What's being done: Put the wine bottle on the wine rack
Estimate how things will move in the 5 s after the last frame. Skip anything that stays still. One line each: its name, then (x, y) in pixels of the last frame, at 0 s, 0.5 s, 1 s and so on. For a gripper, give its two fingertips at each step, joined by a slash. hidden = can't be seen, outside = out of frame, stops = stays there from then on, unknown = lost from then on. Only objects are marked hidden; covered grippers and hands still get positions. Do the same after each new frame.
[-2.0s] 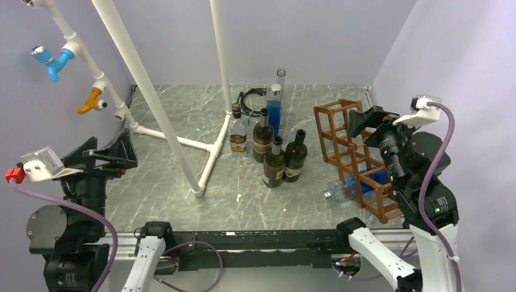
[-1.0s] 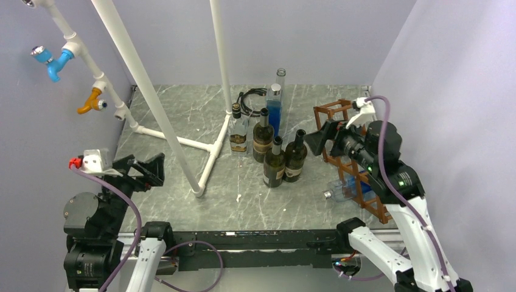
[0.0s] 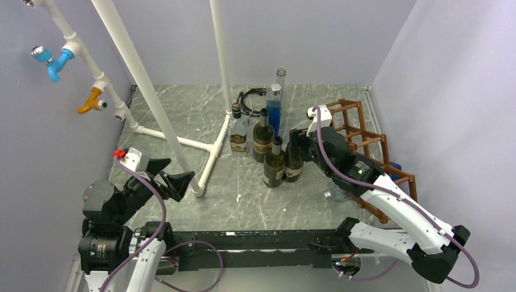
green wine bottle with silver neck: (274, 165) (274, 165) (274, 165) (274, 165) (274, 165) (265, 164) (252, 162) (235, 156) stops
robot's left gripper: (170, 159)/(193, 171) (161, 164)/(186, 170) (162, 165)/(186, 169) (160, 164)/(185, 168) (158, 164)/(183, 166) stops
robot's right gripper: (289, 144)/(310, 139) (291, 141)/(312, 138) (294, 141)/(318, 137) (284, 152)/(303, 144) (269, 151)/(286, 145) (267, 144)/(275, 142) (237, 141)/(244, 138) (221, 134)/(228, 130) (218, 136)/(237, 127) (254, 130)/(280, 120) (289, 140)/(315, 135)

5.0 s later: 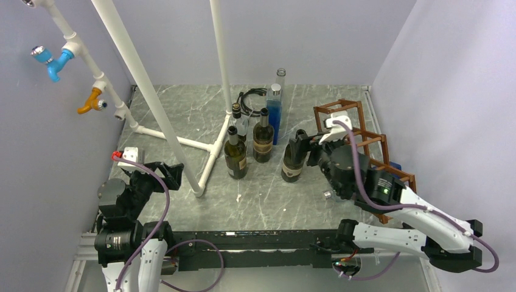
dark wine bottle with cream label: (294, 158) (294, 158) (293, 158) (295, 161) (298, 165) hidden (300, 152) (304, 151) (307, 152) (312, 153) (319, 154)
robot's left gripper: (158, 162)/(182, 164) (160, 162)/(183, 164) (159, 162)/(183, 164) (160, 163)/(184, 165) (161, 163)/(185, 167) (162, 164)/(186, 169) stops
robot's right gripper: (290, 139)/(316, 133) (292, 143)/(314, 140) (287, 143)/(305, 139) (291, 142)/(298, 140) (283, 153)/(288, 148) (273, 160)/(275, 153) (274, 158)/(275, 151) (276, 158)/(276, 151) (281, 158)/(281, 151) (287, 159)/(286, 152) (291, 160)/(291, 154)

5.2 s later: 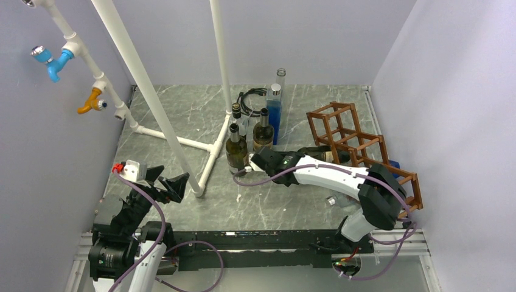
dark wine bottle with cream label: (321, 155) (325, 154) (327, 152) (330, 150) (333, 149) (337, 148) (341, 147) (344, 146) (341, 148) (333, 154) (332, 156)
robot's right gripper: (294, 160)/(294, 153) (299, 162)/(298, 155) (300, 161)/(299, 154) (303, 159)/(302, 152) (307, 157)/(306, 151) (310, 155)/(309, 149) (313, 153)/(312, 147) (320, 154)/(319, 144) (320, 154)/(319, 149) (304, 168)/(303, 164) (313, 162)/(313, 161)

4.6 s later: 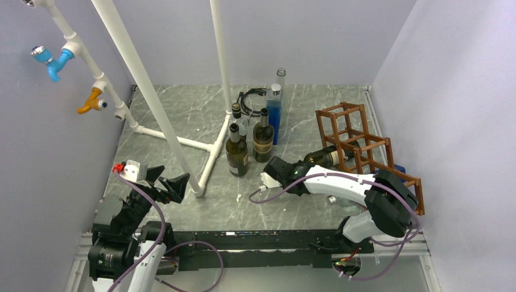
dark wine bottle with cream label: (332, 156) (332, 156) (331, 156) (331, 156) (331, 156) (331, 156) (331, 156) (333, 155) (336, 155) (344, 156) (350, 156)
square blue glass bottle: (369, 186) (369, 186) (369, 186) (369, 186) (369, 186) (369, 186) (369, 186) (369, 186) (370, 186) (375, 189) (379, 191)
robot's right gripper: (304, 168)/(303, 164) (313, 162)/(313, 161) (296, 180)/(298, 167) (289, 194)/(287, 179) (284, 191)/(282, 179) (283, 187)/(281, 179) (282, 182)/(280, 175) (289, 181)/(287, 174) (295, 177)/(293, 169) (301, 178)/(300, 170) (311, 173)/(310, 166)

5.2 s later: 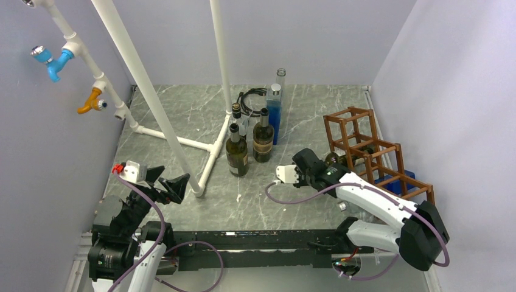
dark wine bottle with cream label: (351, 156) (352, 158) (352, 158) (352, 158) (352, 158) (352, 158) (352, 158) (344, 153) (337, 145) stops
wooden wine rack: (376, 167) (376, 167) (376, 167) (376, 167) (376, 167) (376, 167) (375, 167) (367, 160) (360, 153) stops
square blue glass bottle: (380, 191) (380, 191) (380, 191) (380, 191) (380, 191) (380, 191) (380, 191) (371, 184) (364, 177) stops
robot's right gripper: (313, 173)/(313, 166) (319, 174)/(319, 167) (319, 184)/(319, 161) (302, 175)/(310, 152) (318, 121)/(346, 118) (328, 132)/(351, 133) (333, 129)/(345, 128) (331, 122)/(335, 120) (320, 118)/(331, 114) (301, 118)/(325, 114) (267, 129)/(288, 122)

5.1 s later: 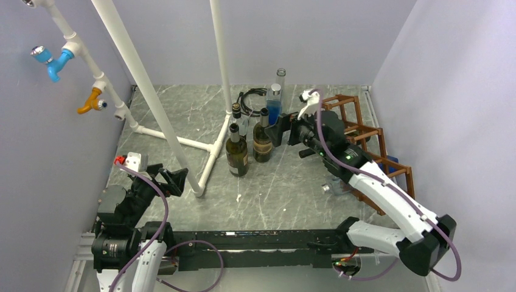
dark wine bottle with brown label: (263, 138) (263, 138) (263, 138) (264, 139) (265, 140) (268, 143) (272, 149) (291, 166) (312, 174) (318, 167) hidden
robot's right gripper: (265, 130)/(287, 123) (251, 124)/(277, 119) (249, 120)/(272, 117) (253, 119)/(266, 117) (257, 117)/(269, 116) (260, 120)/(267, 119) (267, 126)/(274, 123) (282, 147)/(288, 142) (299, 160)/(304, 153) (290, 154)/(294, 147) (293, 148)/(295, 140)

